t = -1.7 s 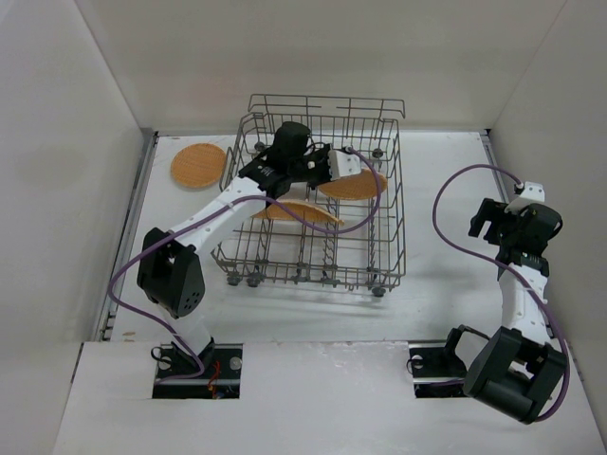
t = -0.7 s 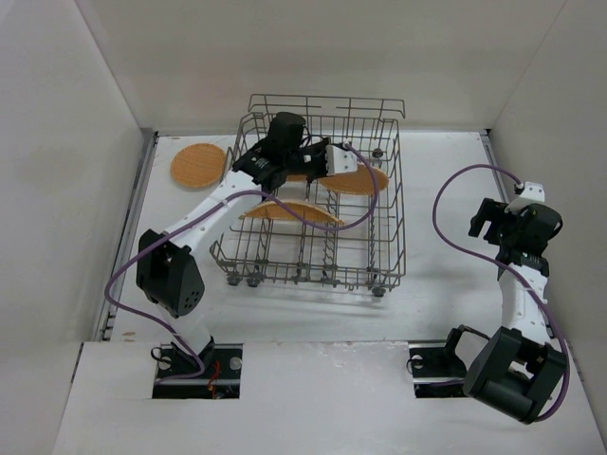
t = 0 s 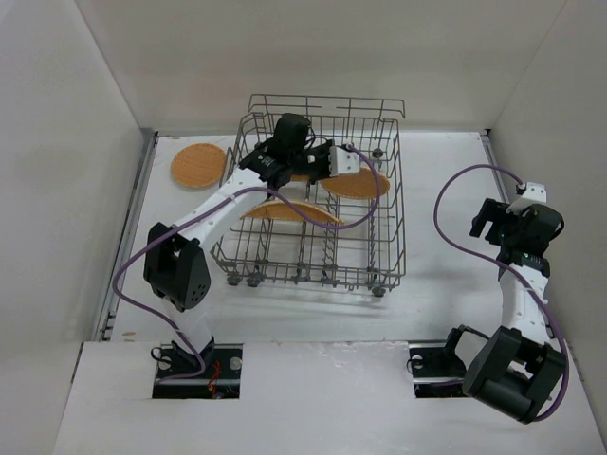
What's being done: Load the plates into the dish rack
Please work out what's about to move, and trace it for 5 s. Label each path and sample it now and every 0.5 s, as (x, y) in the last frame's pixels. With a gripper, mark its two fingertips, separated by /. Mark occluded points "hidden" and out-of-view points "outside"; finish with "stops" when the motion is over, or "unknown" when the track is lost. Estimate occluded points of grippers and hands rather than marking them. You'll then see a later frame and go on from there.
round woven plate: (355, 183) (354, 186) (353, 190) (355, 196) (357, 200) stops
robot's left gripper: (345, 165)/(346, 168) (345, 168)/(345, 171) (346, 170)/(346, 173) (343, 179)/(343, 185) (337, 164)/(340, 195) (289, 128)/(310, 165) (147, 147)/(174, 135) (178, 187)/(182, 176) (180, 189)/(183, 177) (186, 184)/(189, 173) (197, 176)/(198, 174)
robot's right gripper: (475, 219)/(506, 226) (475, 219)/(506, 226) (475, 219)/(506, 226) (474, 220)/(505, 227) (474, 220)/(505, 227) (474, 219)/(505, 226) (473, 220)/(503, 227) (477, 220)/(506, 229) (488, 220)/(514, 233) stops

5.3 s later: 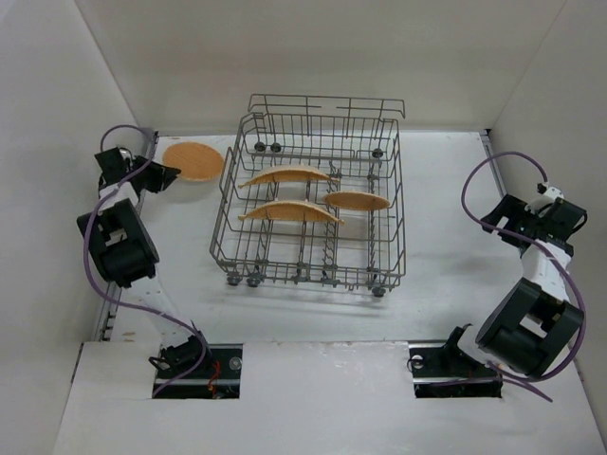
round woven plate: (193, 161) (205, 110) (275, 173) (305, 200) hidden (353, 222) (354, 222) (350, 218) (347, 225) (351, 235) (357, 244)
robot's left gripper: (179, 173)/(180, 170) (185, 122)/(188, 120) (277, 142)/(279, 145) (321, 184)/(322, 188) (357, 202)/(357, 206) (364, 199)/(364, 203) (366, 201)/(366, 205) (360, 196)/(360, 200) (356, 205)/(356, 209) (362, 221)/(361, 225) (359, 233)/(358, 247)

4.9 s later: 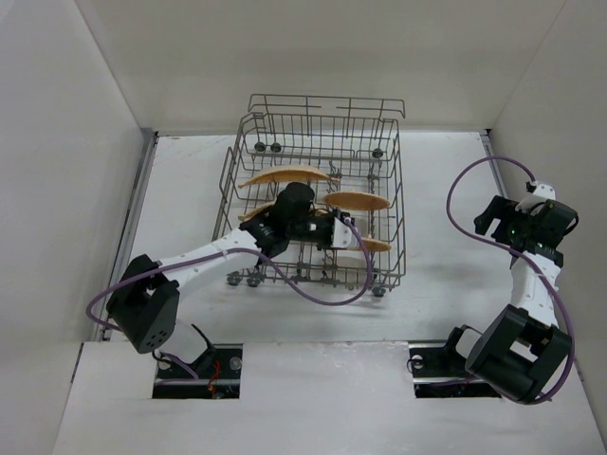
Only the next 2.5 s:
robot's left gripper: (360, 231)/(359, 240) (355, 218)/(356, 249) (246, 120)/(280, 152) (154, 166)/(189, 160) (169, 199)/(199, 190) (176, 215)/(205, 207)
robot's right gripper: (476, 219)/(505, 227) (474, 218)/(502, 226) (468, 218)/(497, 223) (461, 221)/(492, 224) (465, 225)/(497, 231) (467, 225)/(499, 232)

